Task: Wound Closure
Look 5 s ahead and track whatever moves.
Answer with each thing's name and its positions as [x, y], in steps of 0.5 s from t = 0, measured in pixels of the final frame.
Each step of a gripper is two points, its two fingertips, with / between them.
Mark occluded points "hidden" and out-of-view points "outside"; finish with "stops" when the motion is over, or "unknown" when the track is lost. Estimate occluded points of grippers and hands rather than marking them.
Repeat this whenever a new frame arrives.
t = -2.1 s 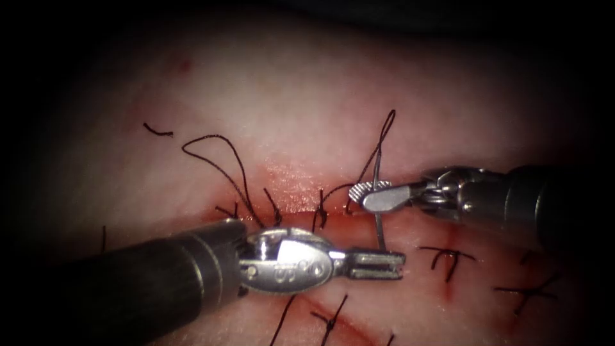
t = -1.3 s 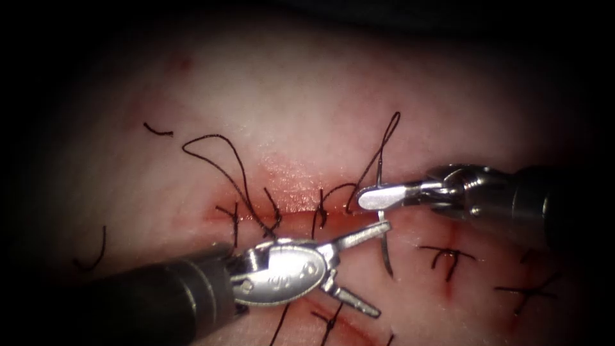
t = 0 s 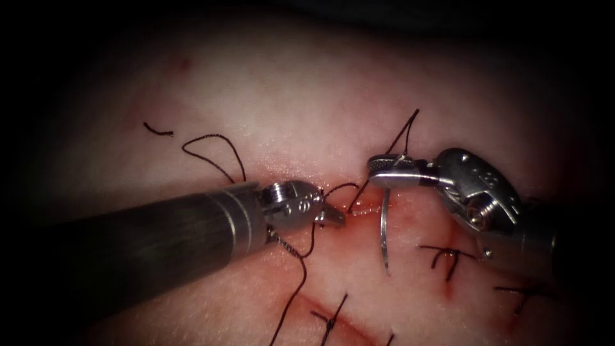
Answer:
curved metal suture needle: [389, 209] [382, 208] [373, 191] [363, 184] [356, 197] [357, 206] [365, 196] [358, 189] stops
left gripper: [344, 220]/[340, 224] [345, 210]/[340, 214] [343, 214]/[337, 219] [340, 221]/[334, 228] [338, 223]/[332, 232] [343, 225]/[340, 240] [357, 228]/[362, 255] [362, 260]/[364, 269] [360, 255]/[362, 263] [360, 259]/[362, 267] [360, 263]/[361, 271]
right gripper: [369, 162]/[370, 179] [369, 160]/[369, 177] [365, 145]/[362, 162] [357, 140]/[353, 156] [349, 157]/[345, 174] [348, 177]/[345, 192] [351, 172]/[351, 187] [344, 154]/[343, 169] [345, 152]/[344, 167] [340, 151]/[340, 164] [334, 151]/[335, 161]

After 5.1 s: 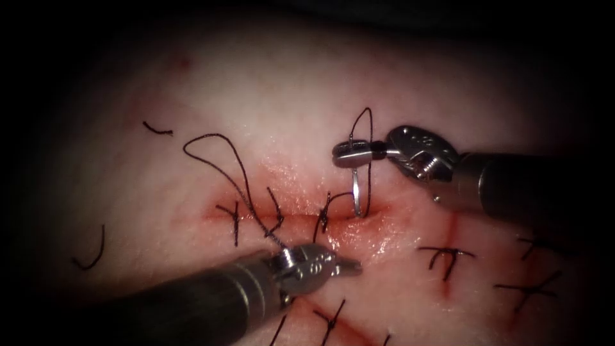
curved metal suture needle: [357, 190] [356, 196] [358, 211] [355, 224] [347, 232] [342, 227] [339, 213] [336, 202] stops
black suture thread: [282, 207] [280, 209] [281, 216] [279, 223] [274, 228] [272, 225] [273, 217] [273, 210] stops
left gripper: [360, 264]/[361, 272] [359, 268]/[360, 276] [354, 279]/[355, 286] [351, 286]/[351, 293] [348, 288]/[348, 295] [343, 285]/[343, 293] [337, 280]/[337, 288] [332, 276]/[332, 285] stops
right gripper: [333, 151]/[334, 161] [333, 156]/[334, 166] [338, 174]/[341, 184] [333, 191]/[336, 202] [317, 204]/[321, 216] [321, 202]/[325, 216] [338, 190]/[343, 208] [345, 176]/[351, 196] [312, 157]/[319, 177] [293, 162]/[300, 186] [298, 167]/[306, 187]

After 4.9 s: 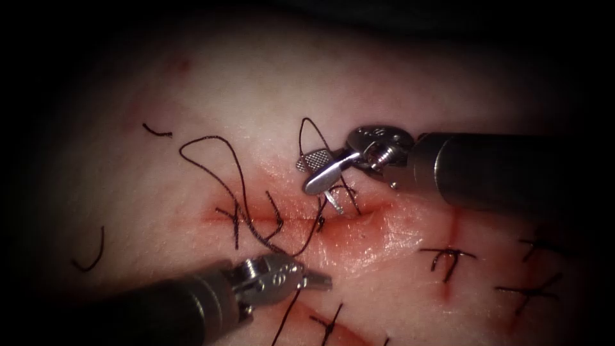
curved metal suture needle: [334, 203] [341, 197] [360, 203] [364, 211] [361, 229] [359, 248] [361, 241] [364, 235] [365, 232] [365, 235] [365, 238]
left gripper: [332, 279]/[332, 287] [333, 280]/[333, 287] [357, 273]/[357, 281] [363, 276]/[363, 284] [357, 279]/[357, 287] [354, 275]/[353, 285] [360, 254]/[358, 275] [367, 233]/[364, 266] [374, 227]/[371, 262] [383, 241]/[380, 266] [392, 256]/[389, 270]
right gripper: [297, 166]/[306, 189] [304, 171]/[306, 178] [328, 173]/[329, 179] [334, 179]/[335, 185] [327, 202]/[328, 208] [327, 225]/[328, 231] [358, 210]/[360, 220] [389, 195]/[392, 209] [403, 192]/[408, 211] [394, 210]/[399, 231] [384, 228]/[390, 251]

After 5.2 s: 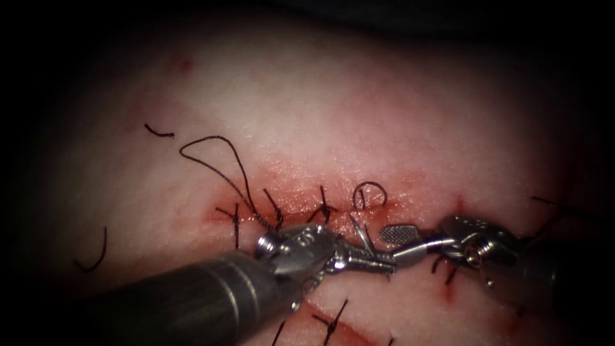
curved metal suture needle: [365, 239] [334, 281] [304, 322] [283, 322] [261, 322] [269, 321] [260, 292] [206, 267] [124, 206] [53, 143] [55, 144]
black suture thread: [279, 221] [273, 224] [268, 228] [267, 228] [266, 228] [267, 229] [292, 230] [298, 240] [277, 219] [255, 189] [254, 187]
left gripper: [396, 261]/[393, 271] outside outside outside outside outside [252, 326]/[251, 344] [196, 300]/[197, 319] [114, 229]/[117, 248] [41, 161]/[47, 178] [45, 158]/[52, 176]
right gripper: [380, 235]/[386, 259] [371, 227]/[374, 263] [362, 220]/[361, 267] [357, 210]/[354, 259] [351, 201]/[347, 252] [350, 222]/[348, 239] outside outside outside [382, 252]/[385, 314] [363, 205]/[356, 259]

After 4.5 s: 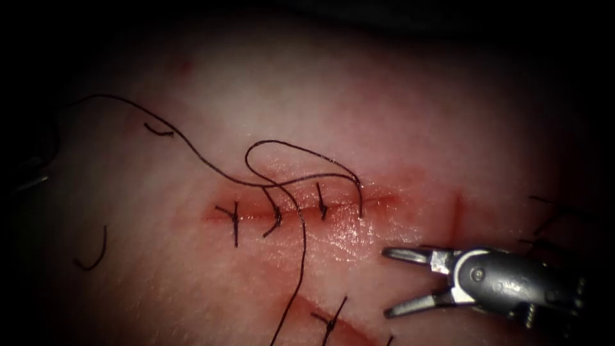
curved metal suture needle: [53, 143] [55, 144] [60, 146] [76, 147] [93, 147] [85, 142] [90, 143] [92, 144] [97, 145] [100, 147] [103, 148]
black suture thread: [255, 189] [254, 187] [255, 187] [254, 220] [247, 260] [241, 255] [243, 255] [243, 255] [246, 254] [240, 253] [238, 253]
left gripper: [41, 161]/[47, 178] [45, 158]/[52, 176] [53, 158]/[60, 175] [72, 159]/[78, 175] [90, 161]/[96, 175] [81, 157]/[86, 171] [88, 157]/[94, 172] [91, 158]/[97, 173] [96, 159]/[101, 174] [100, 161]/[104, 176] [103, 164]/[108, 178]
right gripper: [382, 252]/[385, 314] [363, 205]/[356, 259] [360, 203]/[355, 227] outside outside [367, 315]/[371, 345] [362, 223]/[366, 271] [345, 197]/[347, 243] [351, 268]/[352, 289] outside outside

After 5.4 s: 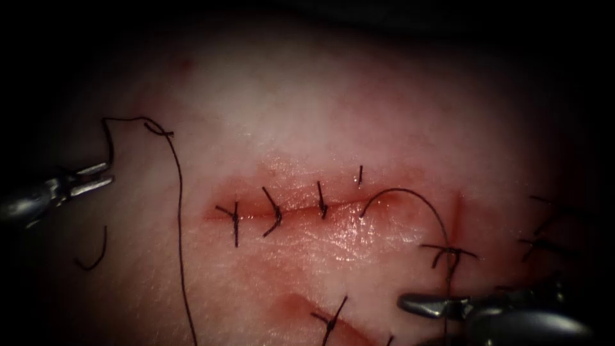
curved metal suture needle: [108, 150] [93, 149] [84, 149] [93, 150] [102, 151] [108, 152] [109, 153] [109, 155] [110, 164] [110, 175] [110, 185]
black suture thread: [274, 252] [284, 245] [293, 239] [297, 240] [301, 240] [303, 240] [303, 241] [302, 241] [300, 242] stops
left gripper: [109, 165]/[113, 179] [94, 164]/[98, 178] [84, 163]/[87, 177] [93, 164]/[97, 179] [102, 166]/[106, 180] [108, 168]/[112, 181] [109, 169]/[113, 183] [109, 171]/[113, 186] [111, 179]/[115, 192] [110, 194]/[112, 205] [99, 218]/[98, 223]
right gripper: [400, 299]/[400, 305] [476, 229]/[473, 266] [523, 168]/[518, 228] [457, 144]/[449, 191] [391, 119]/[381, 154] [372, 134]/[362, 167] [361, 155]/[353, 183] [353, 156]/[352, 162] [354, 116]/[352, 124] [357, 95]/[354, 106] [365, 77]/[356, 106]

